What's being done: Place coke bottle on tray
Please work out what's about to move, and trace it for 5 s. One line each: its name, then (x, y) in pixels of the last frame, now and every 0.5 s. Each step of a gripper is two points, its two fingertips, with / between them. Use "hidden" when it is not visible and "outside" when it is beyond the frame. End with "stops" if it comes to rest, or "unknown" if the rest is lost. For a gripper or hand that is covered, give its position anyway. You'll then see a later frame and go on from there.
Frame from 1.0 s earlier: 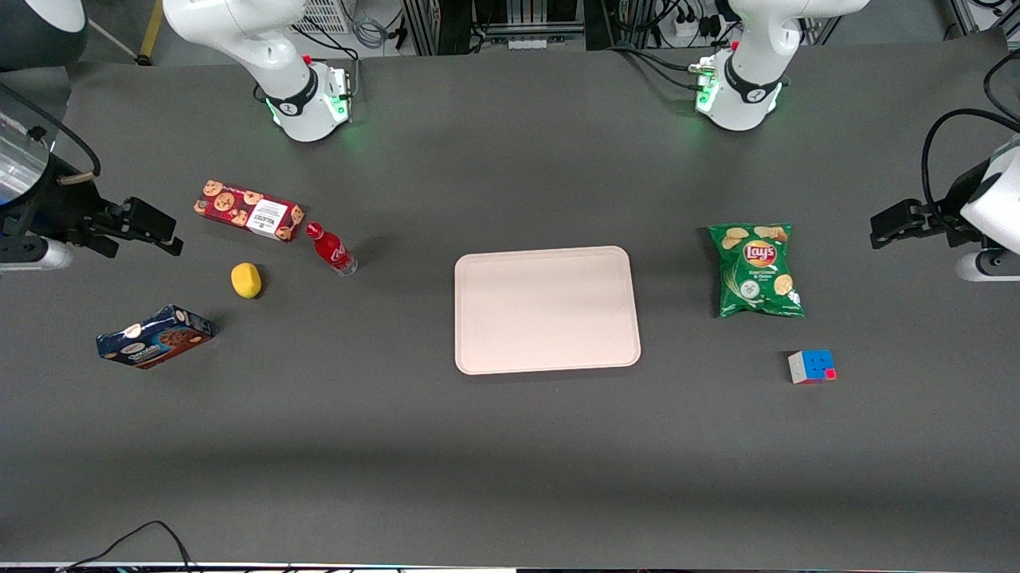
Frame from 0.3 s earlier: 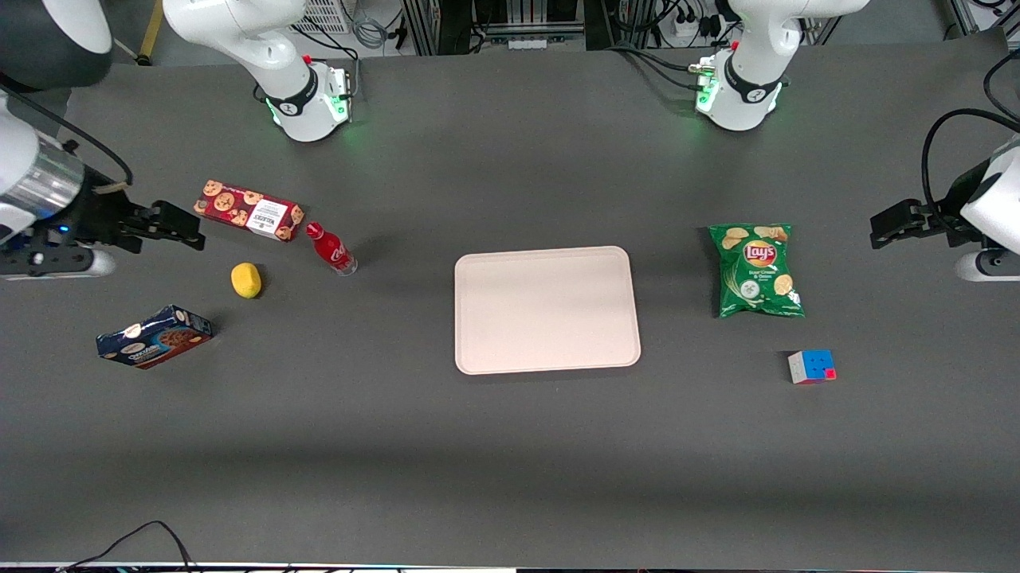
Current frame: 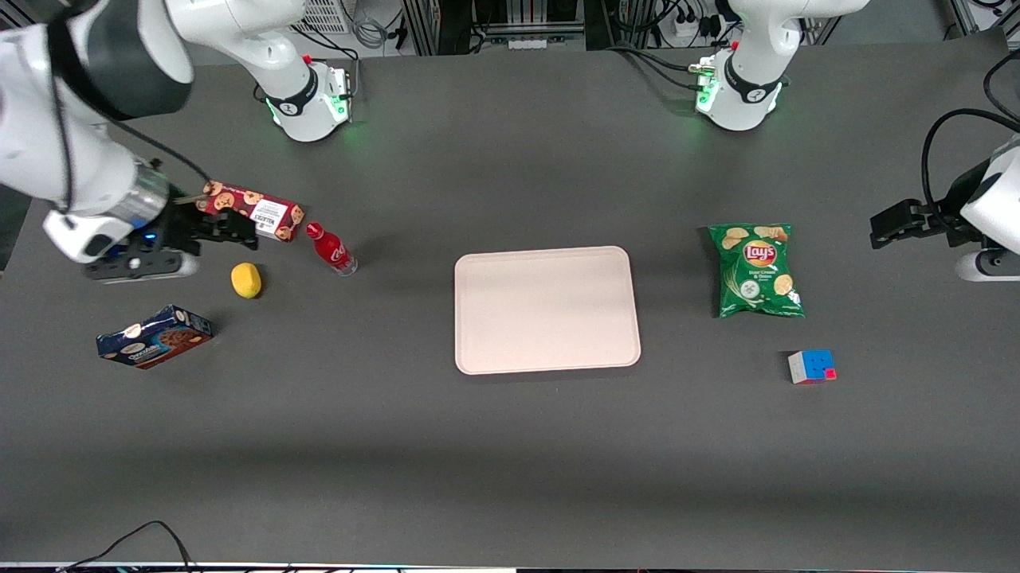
red coke bottle: (331, 248) (331, 248) (331, 248) (331, 248) (331, 250) (331, 251) (349, 248) (368, 244) (395, 246) (470, 288) (480, 317)
gripper: (203, 250)/(255, 245) (283, 232)/(329, 226) (293, 231)/(336, 226) (299, 235)/(339, 229) (313, 236)/(328, 234) (311, 236)/(325, 234) (282, 215)/(299, 213) (265, 196)/(285, 193) (379, 220)/(399, 220) (457, 272)/(475, 273) (476, 304)/(492, 305)

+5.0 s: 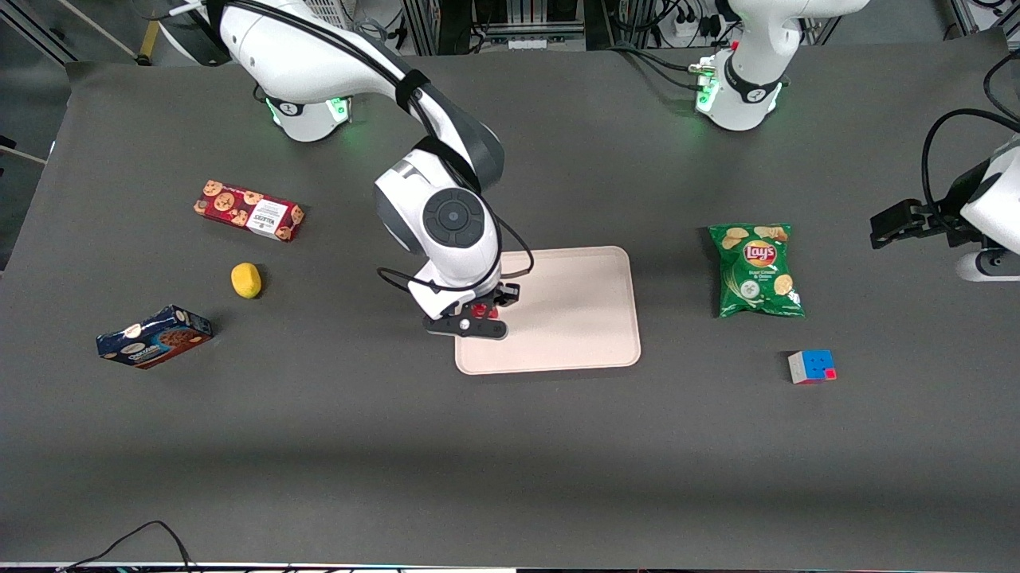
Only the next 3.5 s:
gripper: (476, 303)/(492, 305) (475, 306)/(491, 308) (461, 308)/(499, 312) (379, 325)/(433, 330) (218, 306)/(277, 306) (134, 290)/(193, 287) (124, 267)/(184, 265) (139, 267)/(197, 266)

